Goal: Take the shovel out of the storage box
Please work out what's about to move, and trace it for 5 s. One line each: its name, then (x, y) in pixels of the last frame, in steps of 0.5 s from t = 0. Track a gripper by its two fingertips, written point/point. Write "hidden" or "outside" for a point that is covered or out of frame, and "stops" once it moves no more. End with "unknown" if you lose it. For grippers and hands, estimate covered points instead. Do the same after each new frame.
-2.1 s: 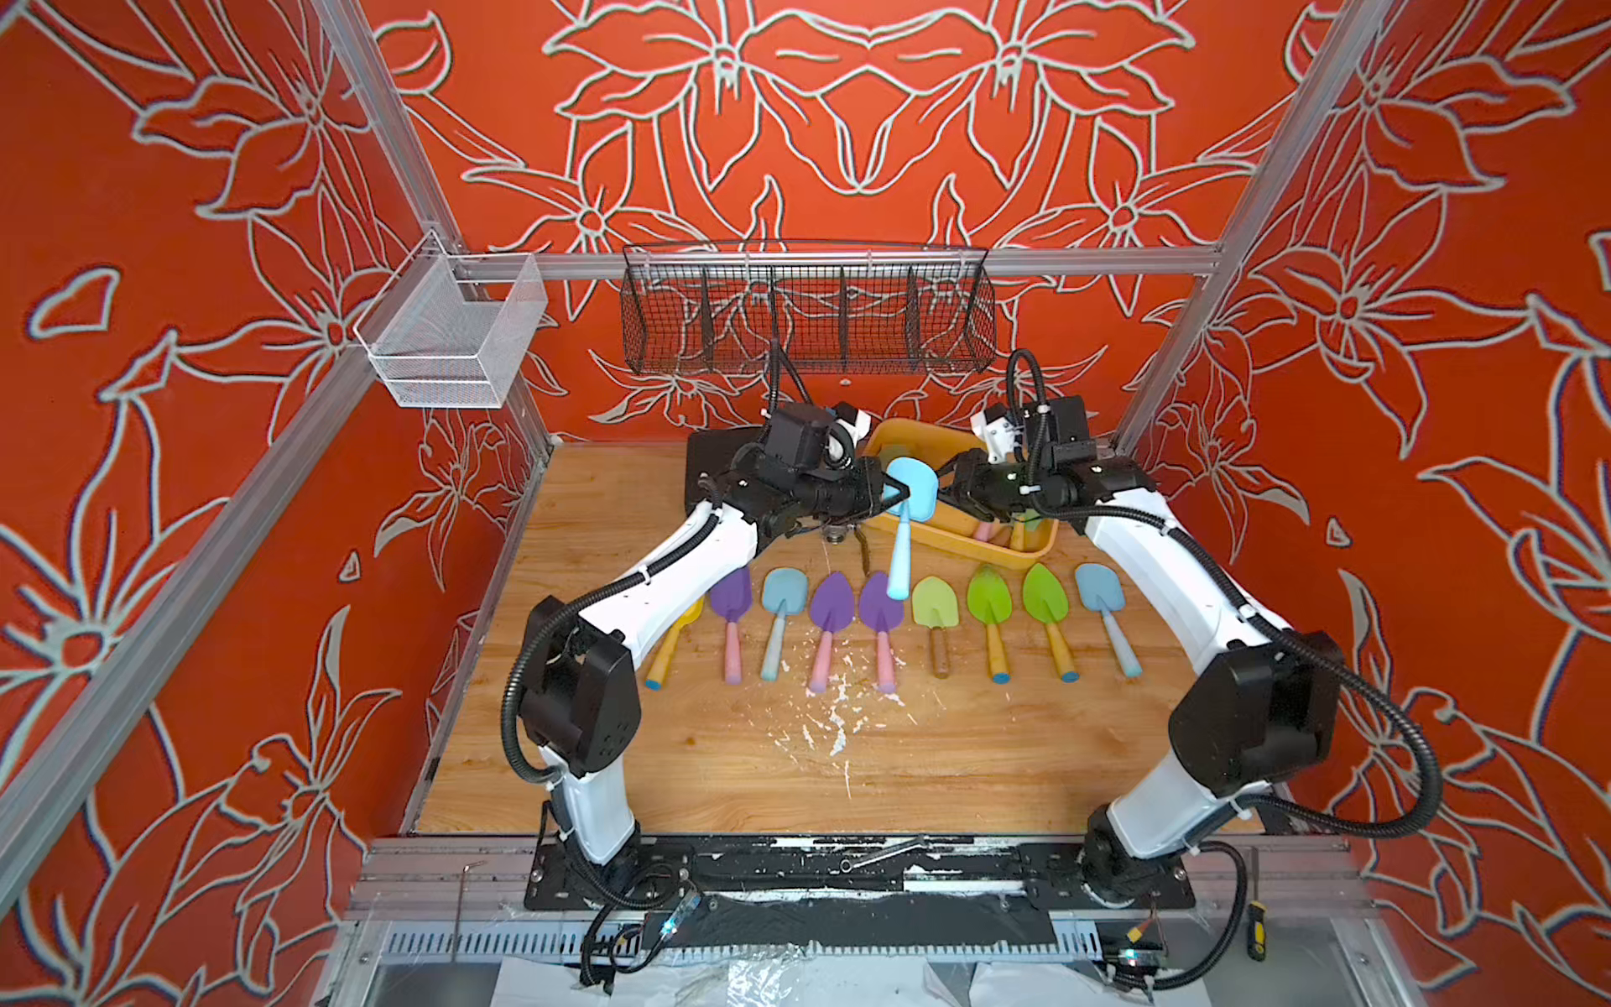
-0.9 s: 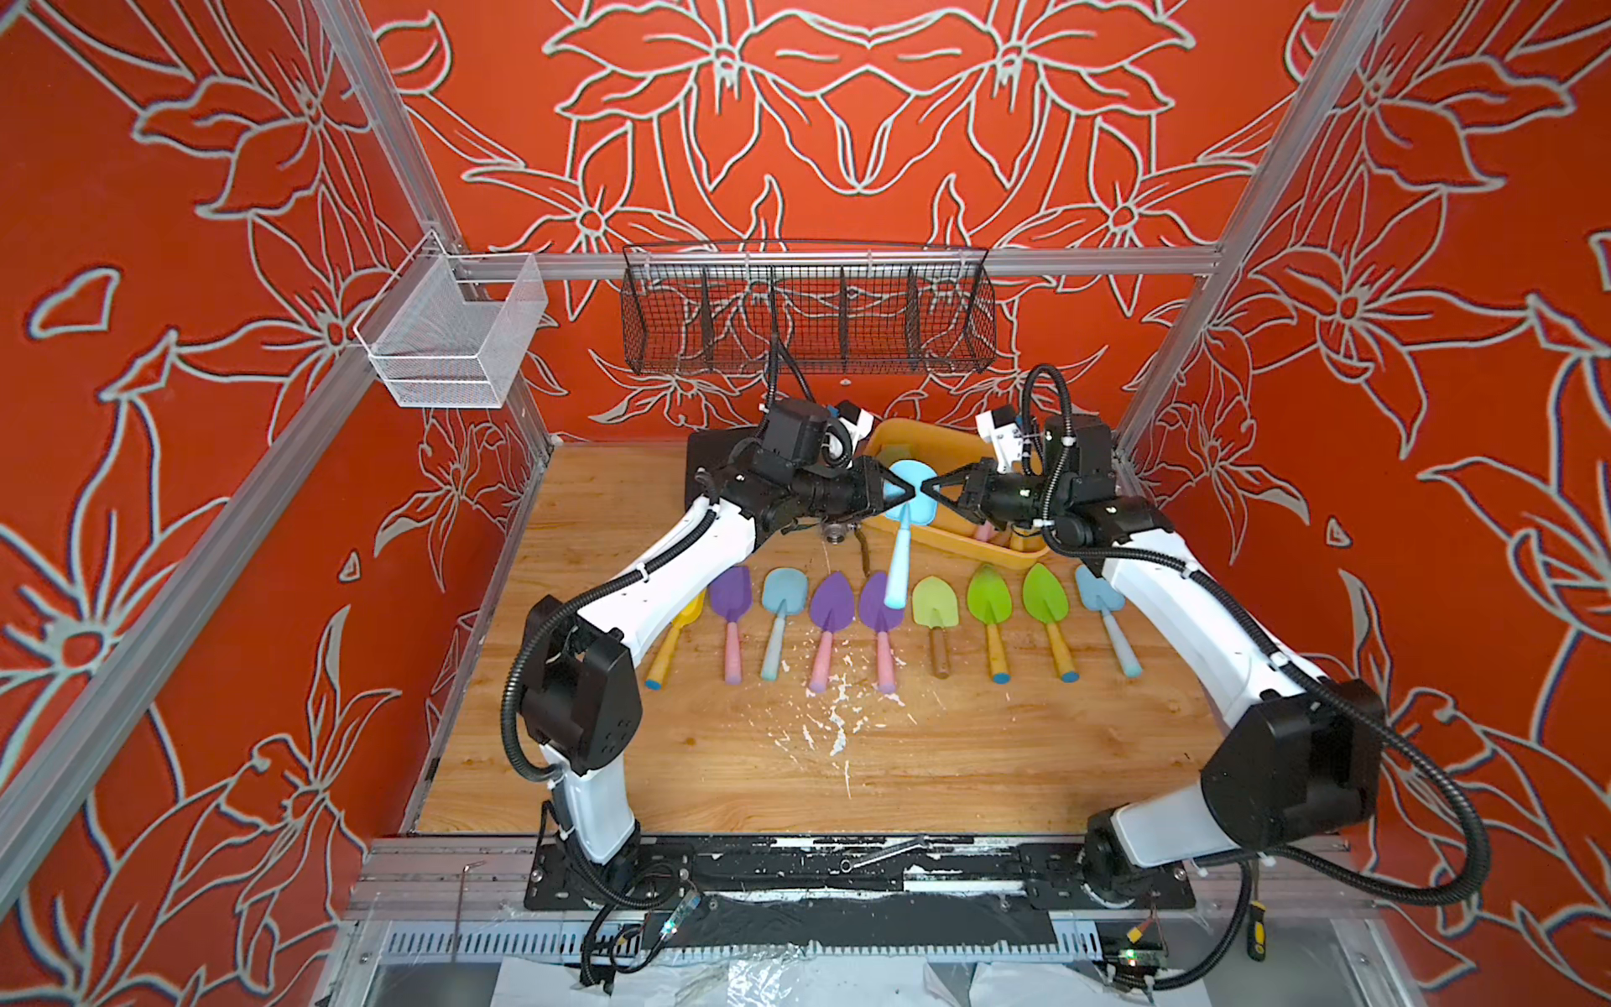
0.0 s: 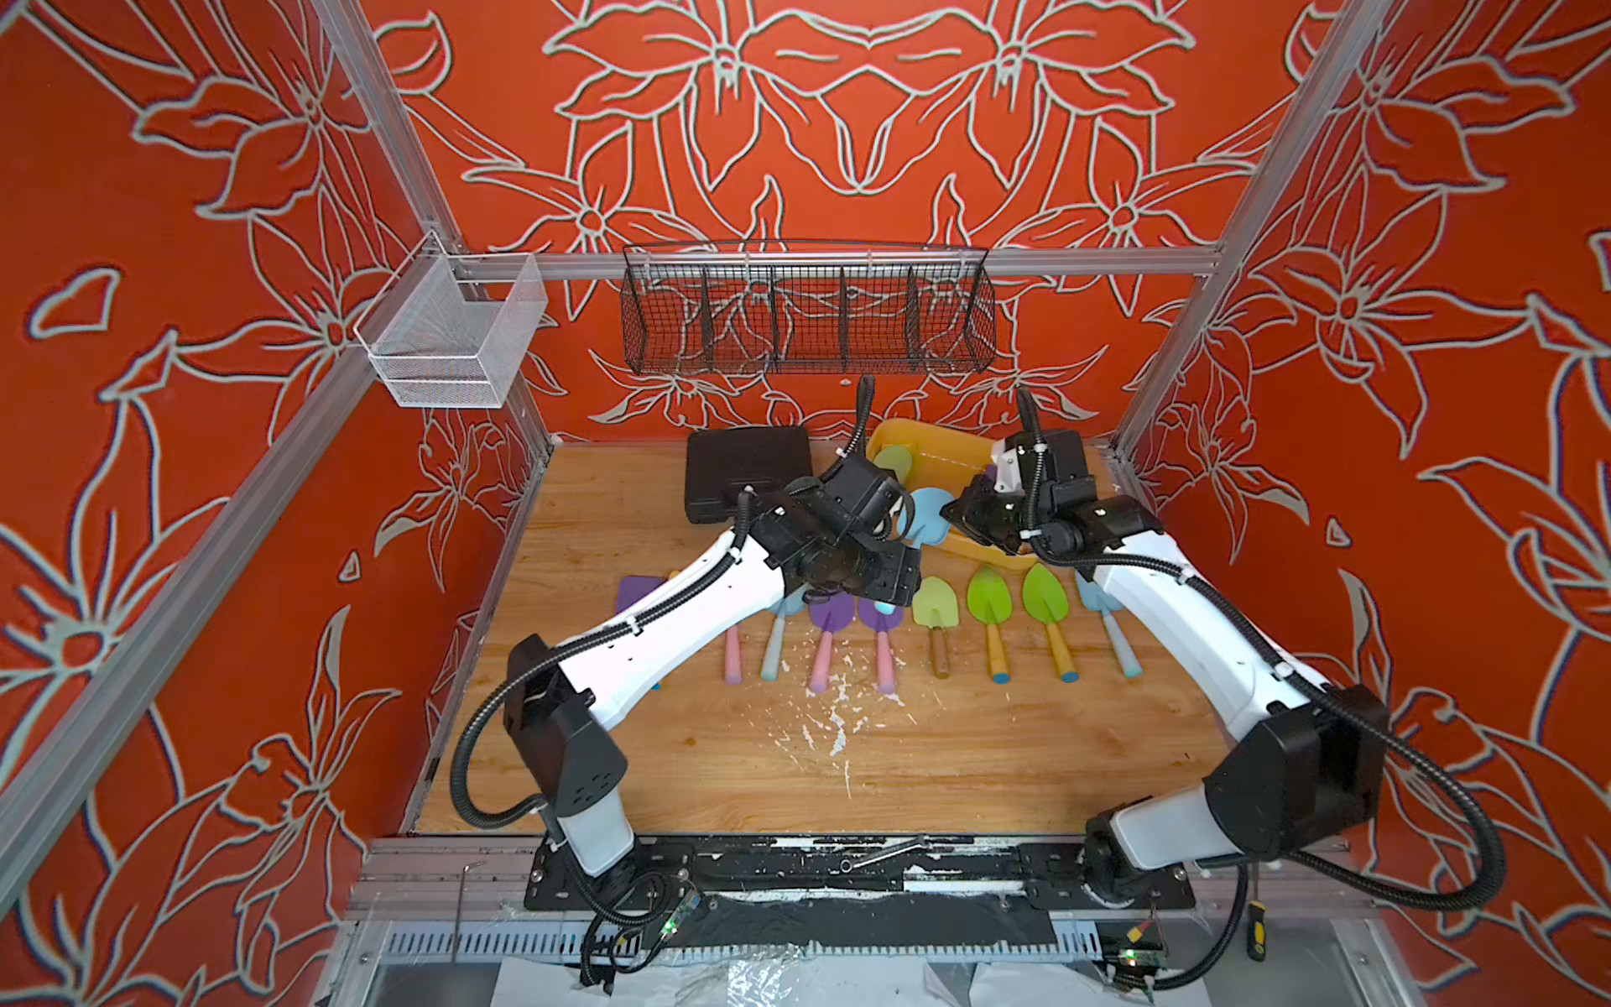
light blue shovel: (919, 536) (919, 539) (911, 541) (803, 540) (682, 532) (657, 517) stops
left gripper: (914, 569)/(904, 587) (906, 577)/(894, 592) (899, 579)/(886, 594) (798, 577)/(784, 588) (685, 563)/(670, 569) (660, 537)/(644, 541) (660, 521)/(640, 524) (669, 516)/(643, 521) (677, 511)/(649, 517) (679, 498)/(658, 510) (700, 491)/(691, 512)
right gripper: (941, 509)/(944, 516) (936, 511)/(939, 521) (921, 496)/(934, 521) (942, 498)/(962, 525) (965, 507)/(985, 534) (972, 510)/(994, 532) (976, 505)/(1002, 523) (972, 494)/(1000, 512) (966, 501)/(992, 515) (978, 514)/(994, 520) (982, 503)/(996, 508)

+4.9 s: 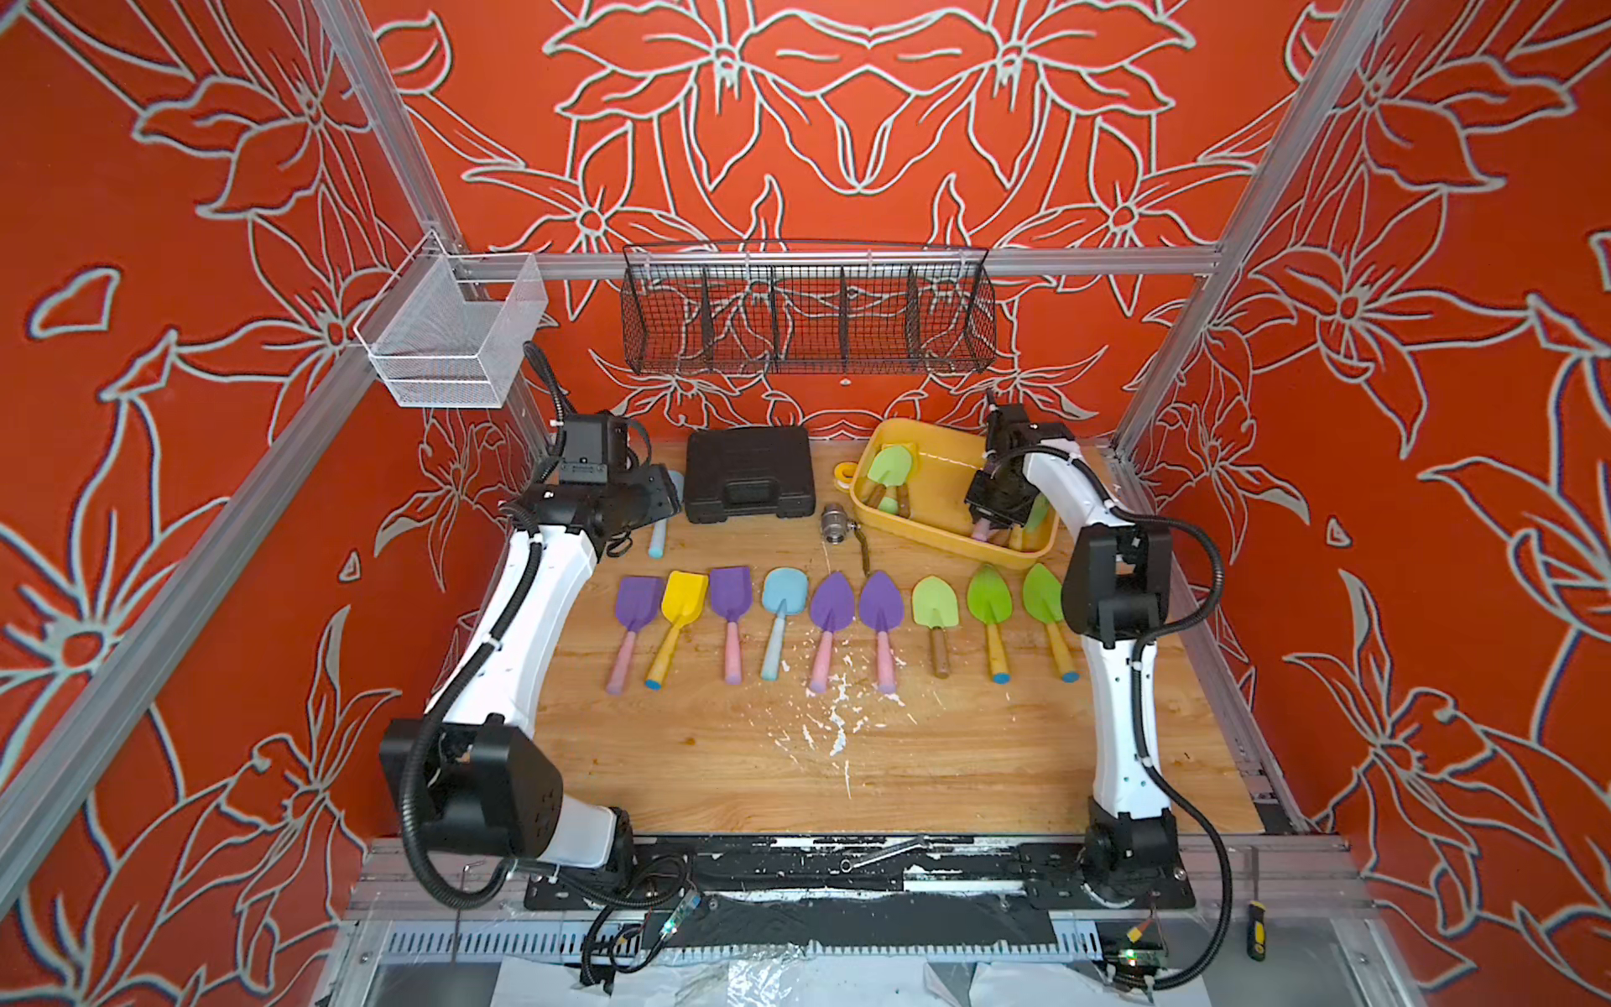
purple shovel with pink handle: (992, 498) (999, 466) (950, 513) (941, 530) (936, 542) (931, 544) (912, 547) (908, 553) (911, 563) (924, 563) (927, 563)
left gripper: (680, 491)/(667, 511) (755, 491)/(758, 516) (845, 486)/(845, 514) (897, 498)/(896, 520) (935, 510)/(932, 526) (926, 517)/(924, 528) (911, 522)/(908, 531) (908, 525)/(905, 533) (918, 515)/(914, 532) (942, 568)/(929, 592) (930, 600)/(914, 620)
right gripper: (979, 509)/(994, 514) (989, 486)/(1002, 493) (935, 545)/(947, 555) (926, 562)/(939, 572) (920, 575)/(934, 586) (912, 573)/(934, 593) (935, 519)/(952, 542) (933, 508)/(942, 524) (933, 518)/(938, 527) (954, 527)/(959, 536) (960, 532)/(967, 542)

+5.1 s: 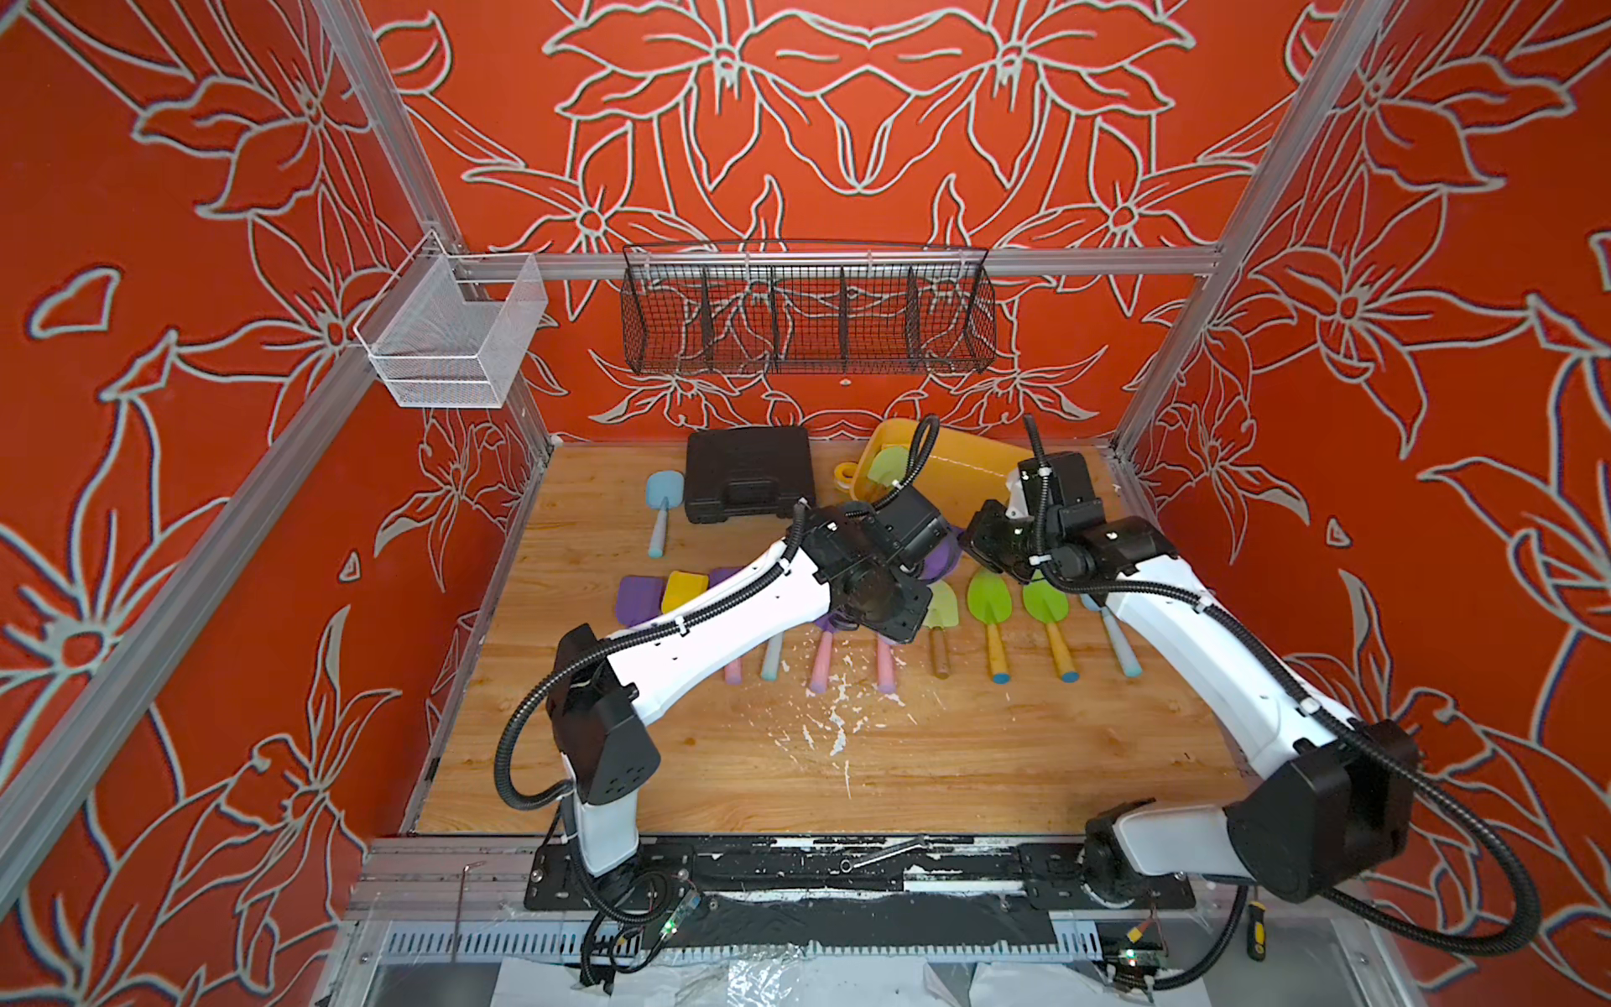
purple shovel with pink handle: (926, 564) (868, 553) (693, 529) (638, 518) (621, 511) (617, 506) (617, 506) (617, 506) hidden (617, 506) (617, 506)
green shovel with yellow handle: hidden hidden (1022, 514) (1022, 514) (1022, 514) (1021, 513) (1016, 512) (1019, 494) (1026, 459) (1019, 450) (1000, 435)
left gripper: (924, 604)/(906, 622) (865, 592)/(850, 605) (696, 557)/(681, 563) (644, 539)/(629, 543) (628, 526)/(613, 529) (631, 513)/(608, 520) (643, 483)/(627, 499) (675, 464)/(670, 489) (759, 460)/(761, 489) (899, 480)/(897, 506) (956, 494)/(954, 514)
right gripper: (959, 534)/(967, 544) (942, 525)/(962, 546) (969, 528)/(990, 552) (972, 515)/(997, 536) (966, 498)/(997, 515) (973, 507)/(1004, 519) (992, 514)/(1013, 520) (1007, 496)/(1021, 502) (1015, 463)/(1028, 471) (1005, 471)/(1015, 482) (983, 461)/(994, 474)

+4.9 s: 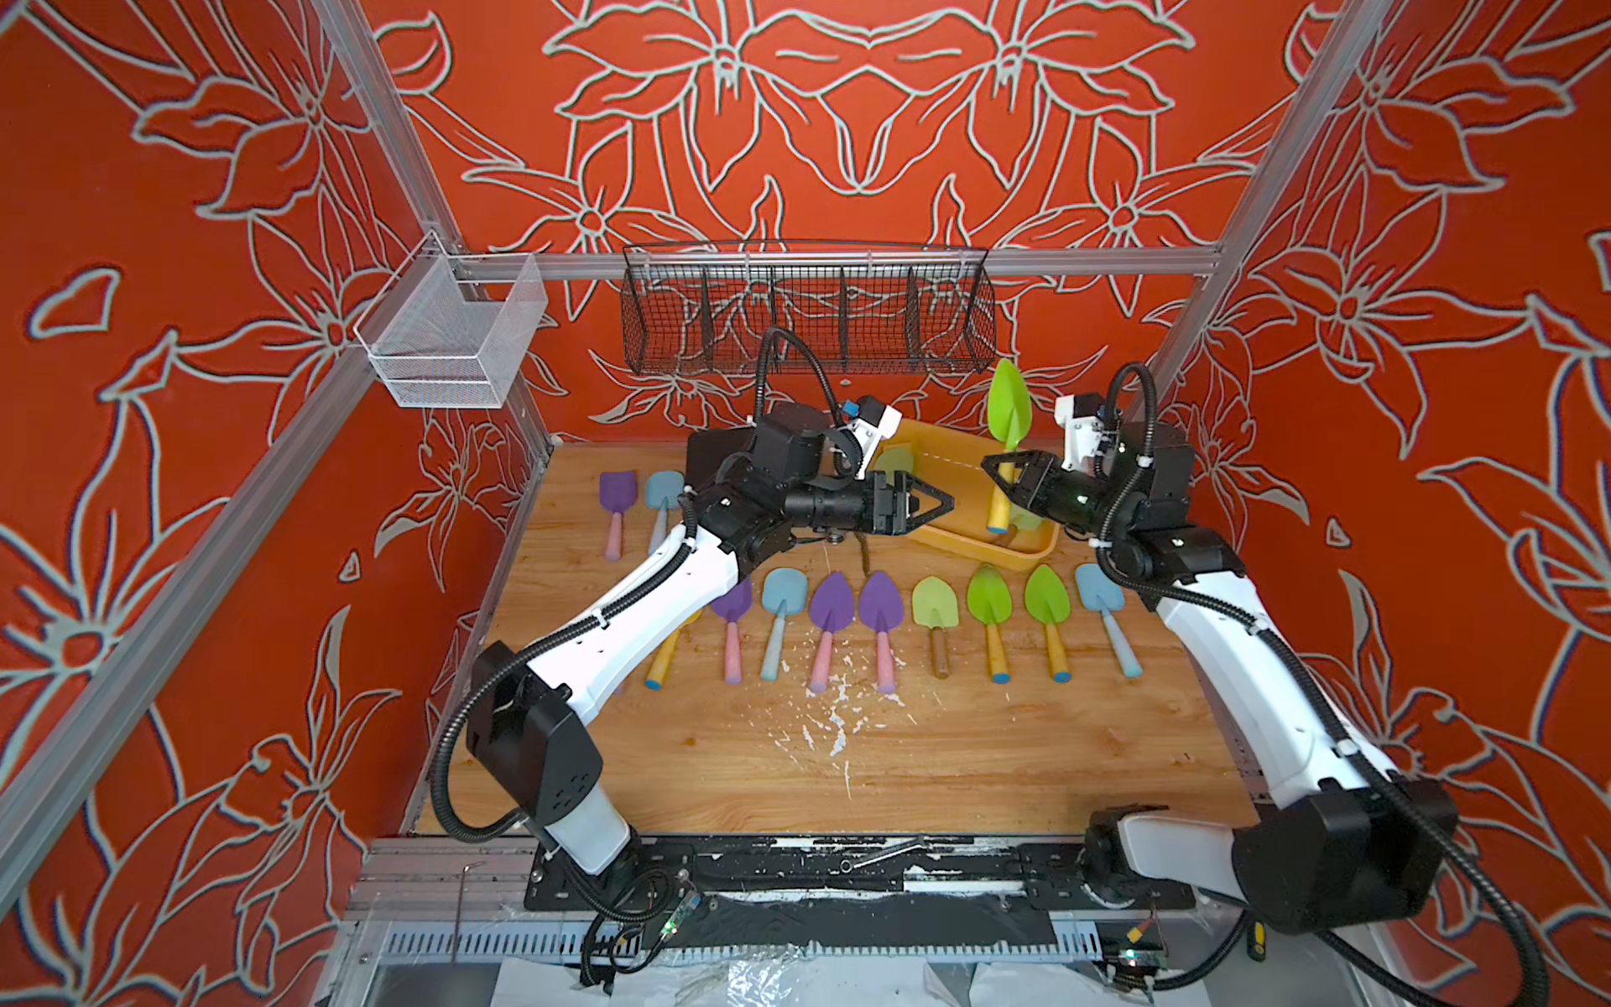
green shovel with yellow handle: (1007, 438) (974, 420) (972, 423) (969, 430) (967, 441) (954, 446) (882, 460) (723, 496) (636, 527) (597, 528) (571, 518)
left gripper: (951, 496)/(949, 514) (977, 488)/(974, 514) (974, 514)/(969, 526) (969, 511)/(962, 521) (964, 516)/(957, 526) (954, 529)/(944, 539) (883, 538)/(872, 548) (728, 569)/(713, 577) (641, 580)/(626, 585) (600, 567)/(585, 570) (578, 546)/(563, 548)
right gripper: (989, 463)/(999, 476) (959, 453)/(972, 466) (954, 453)/(967, 468) (949, 458)/(962, 473) (944, 466)/(959, 486) (949, 458)/(967, 493) (972, 474)/(993, 517) (979, 495)/(999, 540) (961, 496)/(983, 535) (932, 468)/(953, 497) (922, 457)/(938, 482)

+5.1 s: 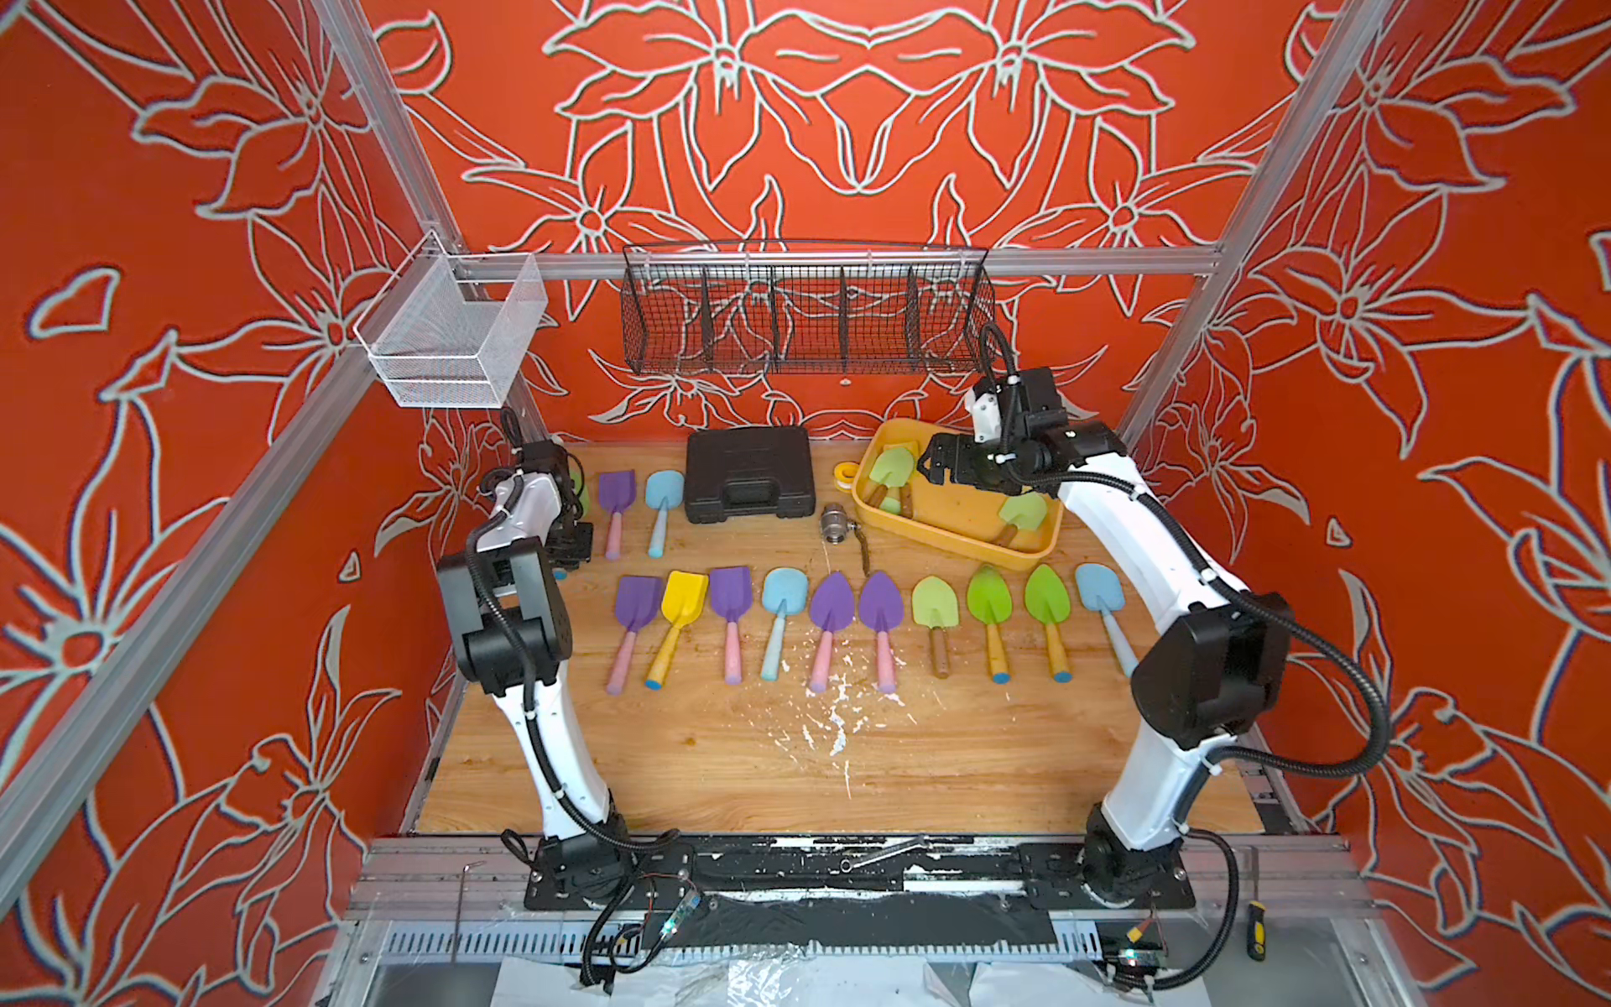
left gripper: (574, 541)/(559, 544) (569, 529)/(554, 531) (566, 524)/(551, 526) (566, 521)/(551, 524) (566, 521)/(551, 524) (574, 521)/(549, 526) (589, 515)/(563, 528) (638, 541)/(625, 565) (698, 574)/(693, 604) (779, 548)/(772, 580) (819, 528)/(811, 561)
right gripper: (921, 456)/(936, 481) (919, 453)/(934, 478) (934, 458)/(951, 478) (944, 466)/(964, 483) (948, 472)/(970, 490) (951, 475)/(974, 493) (956, 480)/(981, 495) (976, 479)/(1001, 494) (982, 487)/(1010, 503) (984, 508)/(1016, 525) (994, 519)/(1013, 529)

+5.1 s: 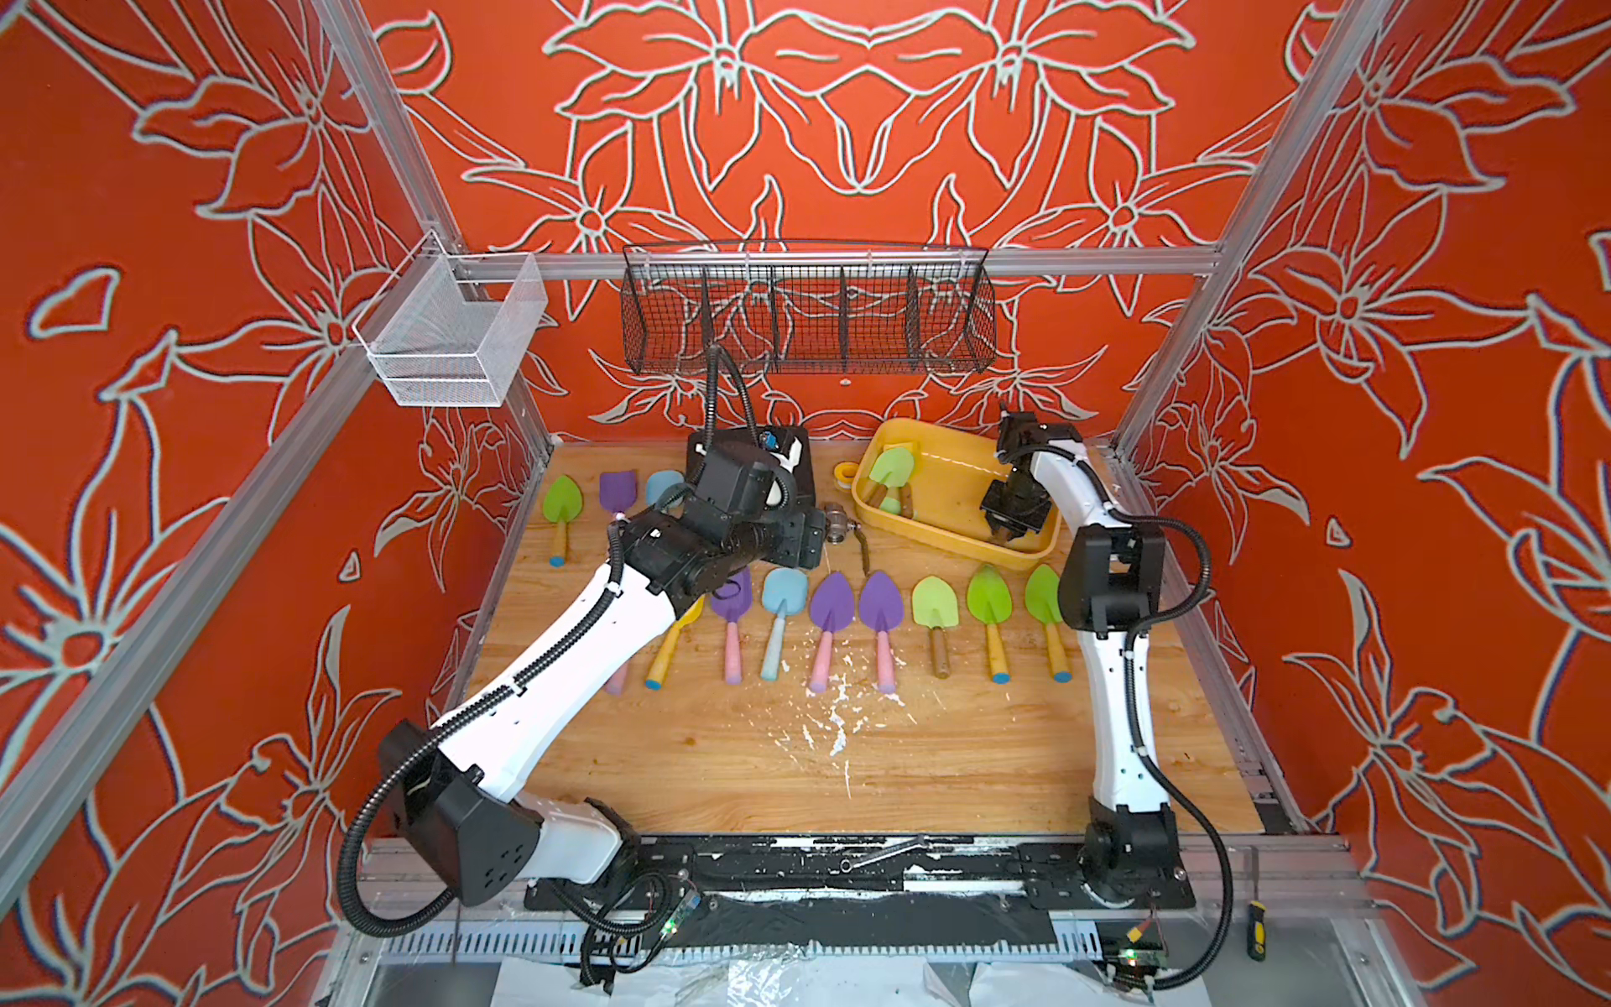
pale green shovel with wooden handle: (1012, 516) (1007, 478) (967, 431) (931, 437) (919, 440) (911, 452) (901, 466) (902, 458) (909, 453) stops
left gripper: (826, 524)/(818, 556) (866, 498)/(858, 529) (914, 428)/(910, 453) (920, 412)/(917, 432) (915, 420)/(910, 434) (904, 431)/(899, 441) (894, 445)/(891, 452) (896, 437)/(893, 444) (904, 432)/(901, 439) (904, 424)/(901, 432) (909, 408)/(906, 430)
right gripper: (997, 521)/(1012, 529) (997, 478)/(1012, 486) (955, 451)/(968, 459) (918, 460)/(931, 469) (907, 465)/(920, 477) (897, 470)/(912, 488) (898, 462)/(912, 487) (922, 437)/(933, 457) (923, 418)/(929, 433) (922, 414)/(924, 422) (936, 418)/(939, 425)

